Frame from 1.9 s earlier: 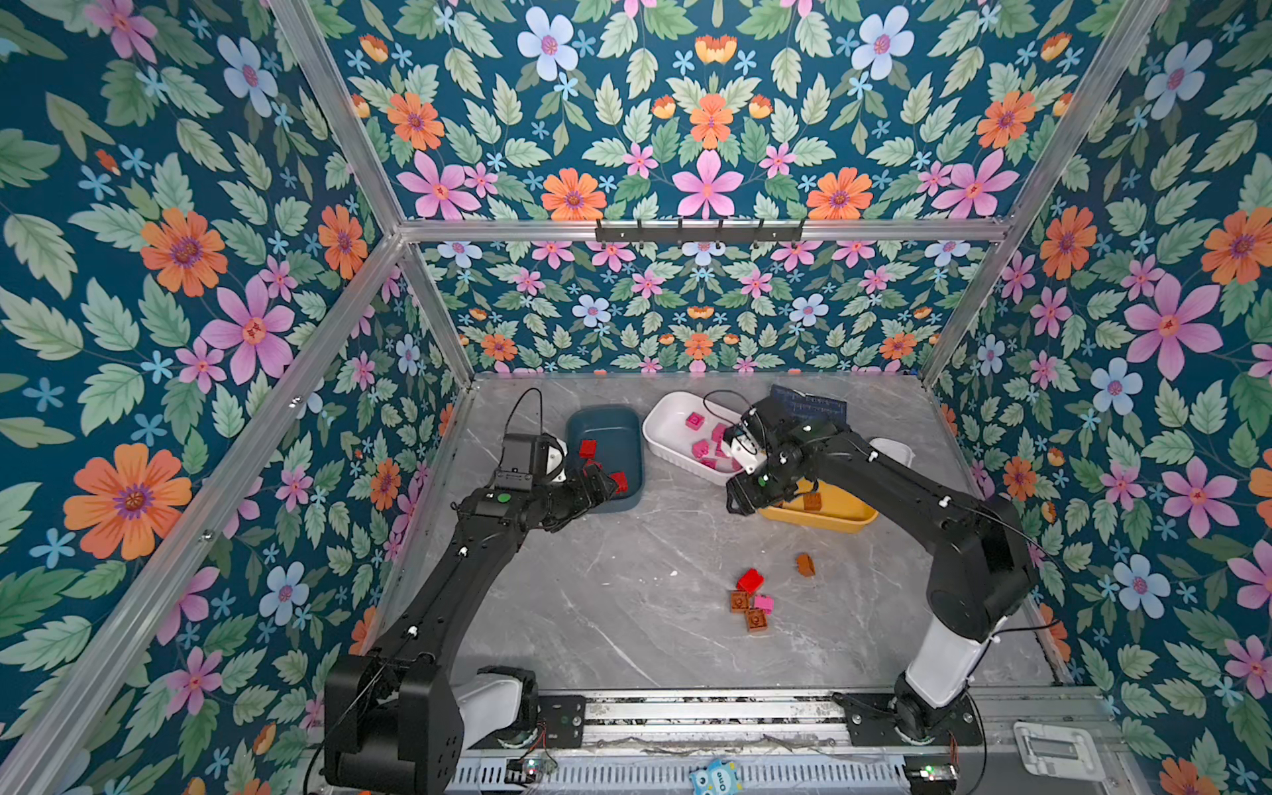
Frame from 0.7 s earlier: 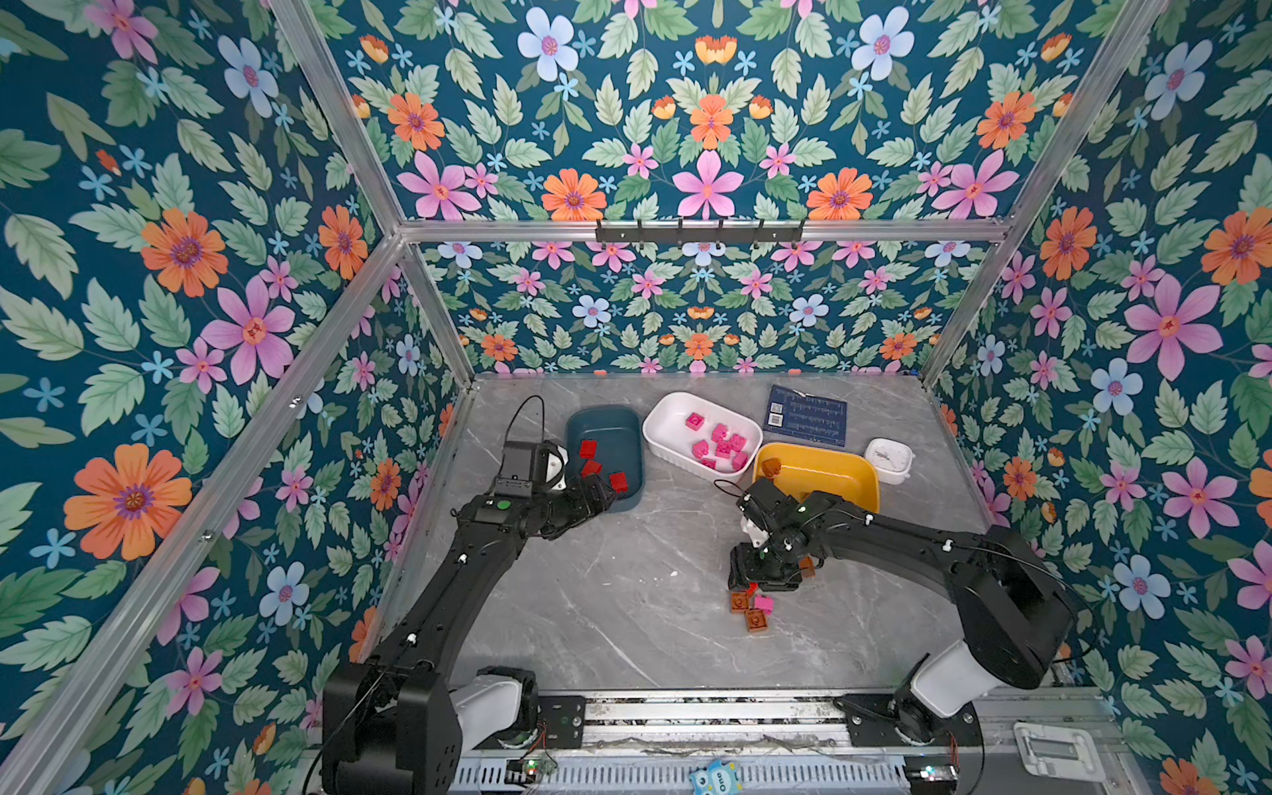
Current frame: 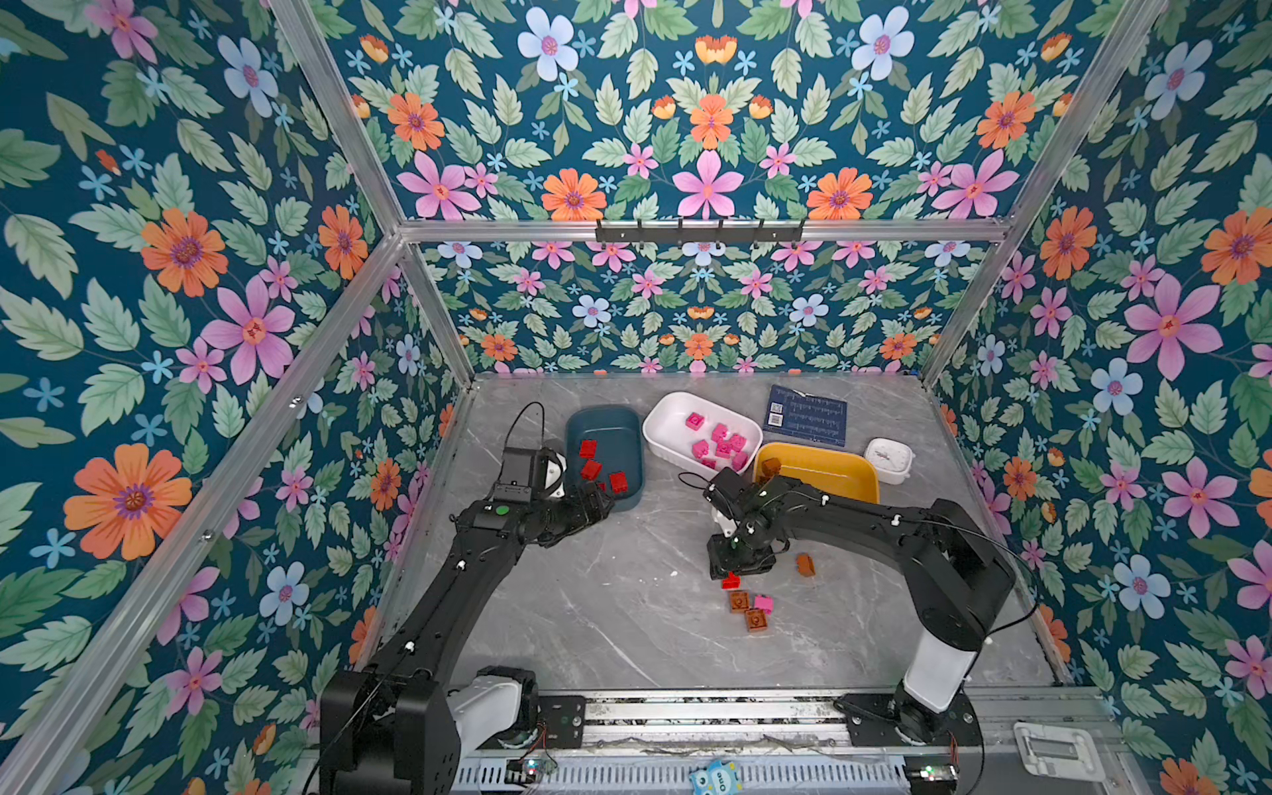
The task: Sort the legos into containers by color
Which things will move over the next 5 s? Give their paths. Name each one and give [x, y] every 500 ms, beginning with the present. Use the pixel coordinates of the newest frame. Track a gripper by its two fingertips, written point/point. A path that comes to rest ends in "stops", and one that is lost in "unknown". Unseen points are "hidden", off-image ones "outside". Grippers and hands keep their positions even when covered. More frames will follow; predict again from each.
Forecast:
red lego brick: [729, 580] [737, 578] [711, 534] [663, 500] [619, 467] [610, 453] stops
brown lego brick: [737, 600] [737, 600] [737, 600] [737, 600] [737, 600] [737, 600] [737, 600] [737, 600] [739, 601] [740, 600] [755, 561]
robot's right gripper: [713, 577]/[739, 573] [729, 576]/[744, 572] [700, 525]/[714, 522] [627, 465]/[638, 463] [617, 460]/[636, 453] [656, 490]/[680, 479] [719, 576]/[747, 563] [724, 601]/[753, 591] [724, 609]/[751, 601] [726, 609]/[742, 603] [744, 568]/[757, 564]

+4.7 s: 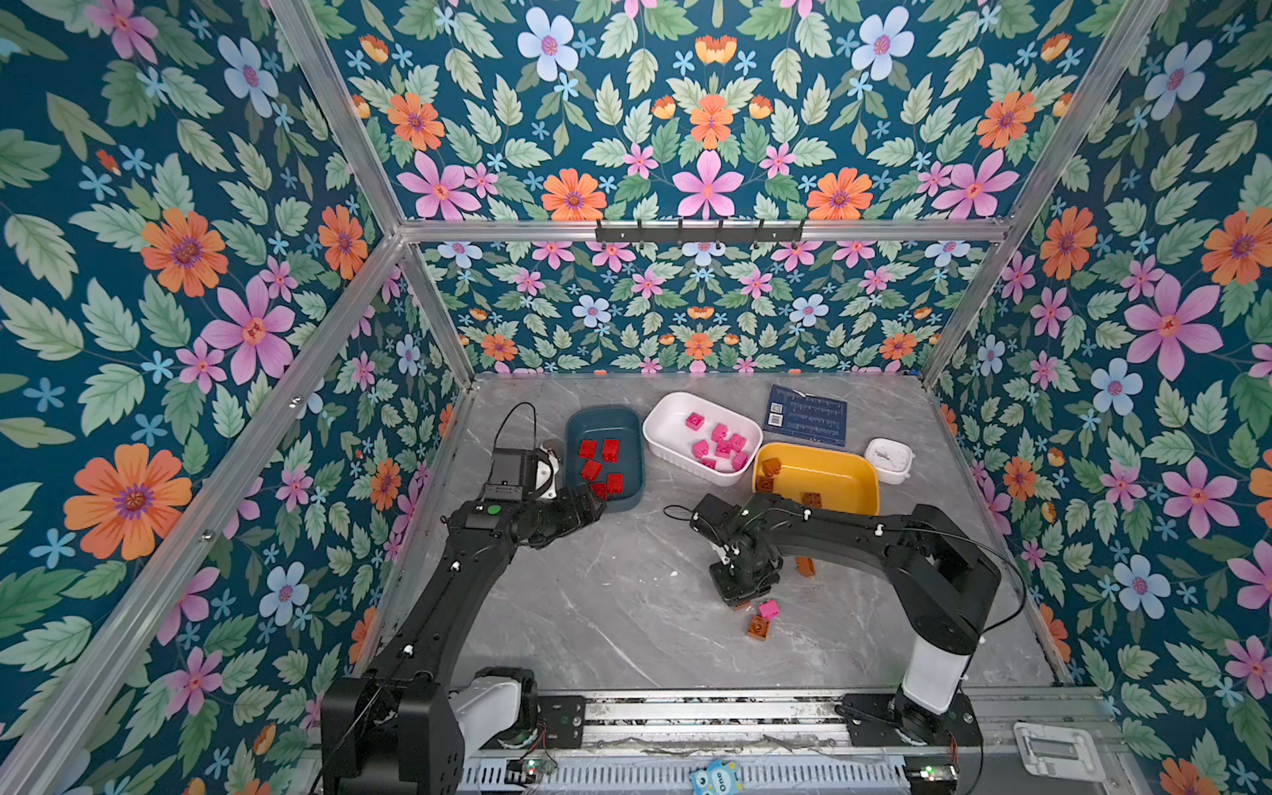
brown lego brick: [739, 598] [768, 528] [789, 477] hidden [789, 477] stops
pink lego brick: [769, 608] [769, 608] [769, 608] [769, 608] [769, 608] [769, 608] [765, 608] [764, 602] [769, 606] [764, 608] [764, 577]
robot's left gripper: [568, 523]/[604, 505] [576, 513]/[609, 494] [585, 502]/[614, 481] [584, 503]/[614, 482] [584, 505]/[615, 486] [581, 506]/[613, 488] [580, 511]/[613, 493] stops
robot's right gripper: [730, 603]/[744, 598] [772, 522]/[786, 520] [777, 473]/[795, 473] [762, 502]/[791, 502] [766, 573]/[800, 593] [765, 597]/[788, 628] [757, 597]/[772, 618] [766, 585]/[775, 597] [764, 574]/[785, 600] [758, 600]/[772, 617] [764, 575]/[771, 584]

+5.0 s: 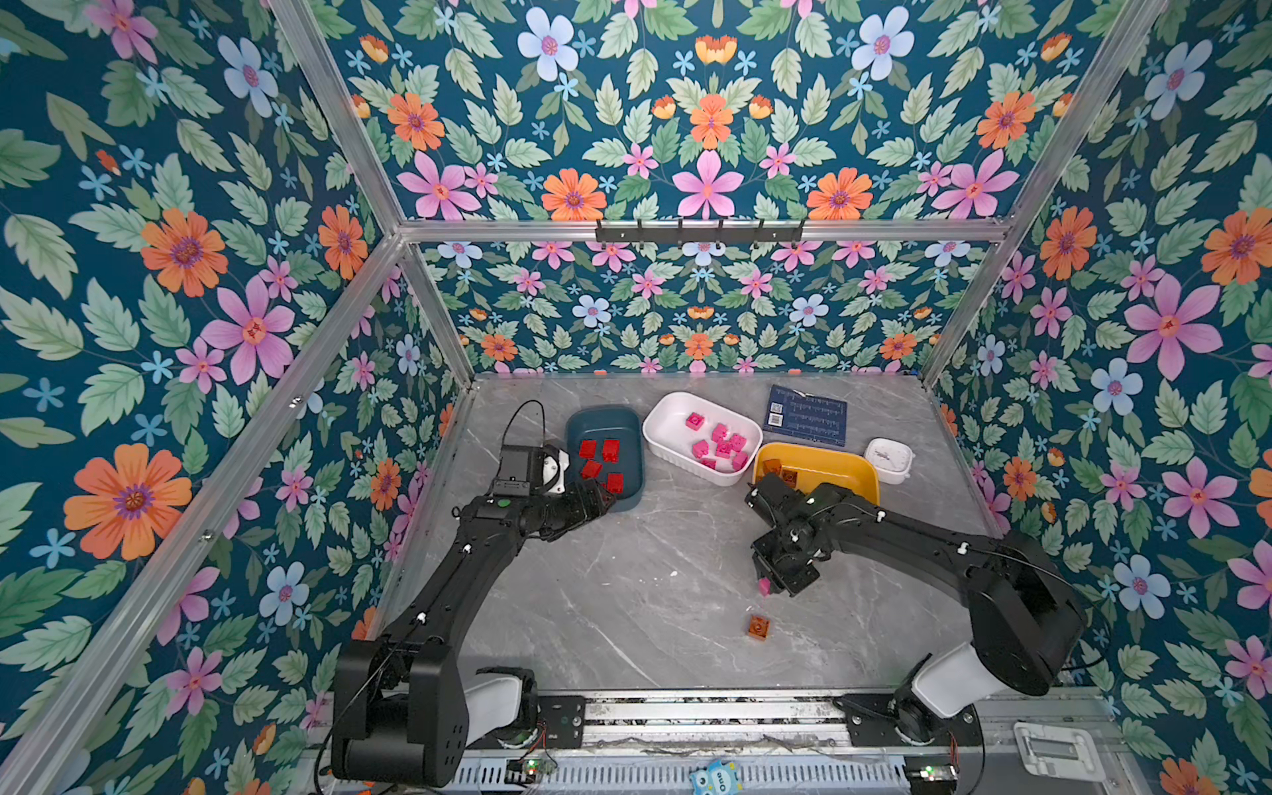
pink lego brick: [765, 584] [749, 477] [718, 449] stops
brown lego brick: [757, 626] [757, 626] [757, 626] [757, 626] [757, 626] [757, 626] [756, 624] [753, 591] [807, 486] [804, 473] [814, 476]
robot's right gripper: [762, 581]/[769, 590] [744, 472]/[752, 480] [714, 444]/[723, 452] [712, 438]/[732, 456] [734, 543]/[767, 561] [744, 609]/[778, 627] [741, 622]/[762, 634] [745, 592]/[759, 600] [800, 482]/[812, 490] [794, 466]/[814, 478] [798, 498]/[827, 515]

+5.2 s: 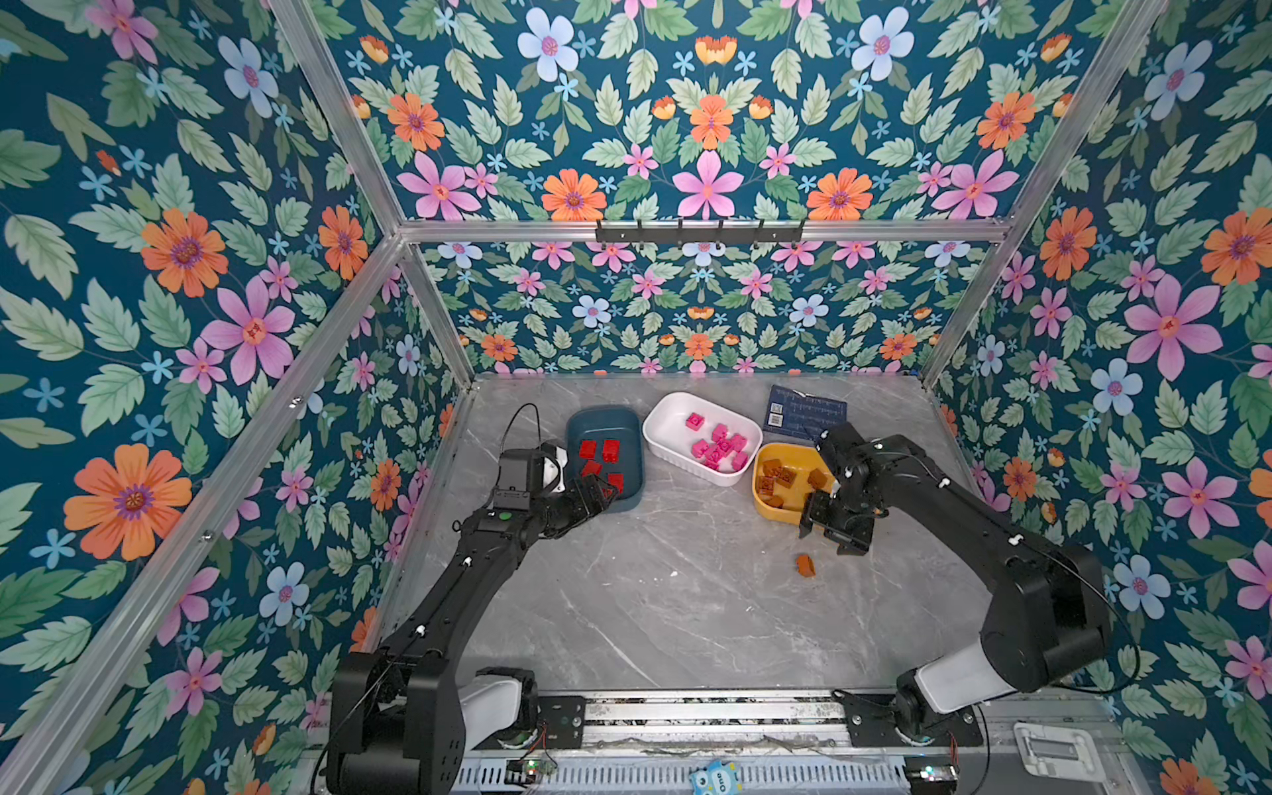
brown lego brick: [805, 564] [805, 564] [806, 566] [811, 552] [811, 533] [800, 516] [789, 498] stops
robot's left gripper: [585, 509]/[616, 491] [585, 512]/[615, 494] [583, 518]/[615, 500] [583, 522]/[614, 504] [583, 517]/[614, 499] [584, 507]/[615, 489] [577, 495]/[612, 479] [513, 493]/[562, 487] [502, 496]/[550, 490] [506, 491]/[554, 487] [505, 482]/[554, 478]
robot's right gripper: [802, 536]/[836, 551] [793, 560]/[823, 564] [797, 563]/[816, 562] [806, 568]/[817, 567] [810, 517]/[821, 518] [800, 491]/[810, 495] [801, 466]/[829, 478] [863, 483]/[909, 502] [850, 493]/[895, 501] [836, 493]/[881, 493] [840, 488]/[886, 490]

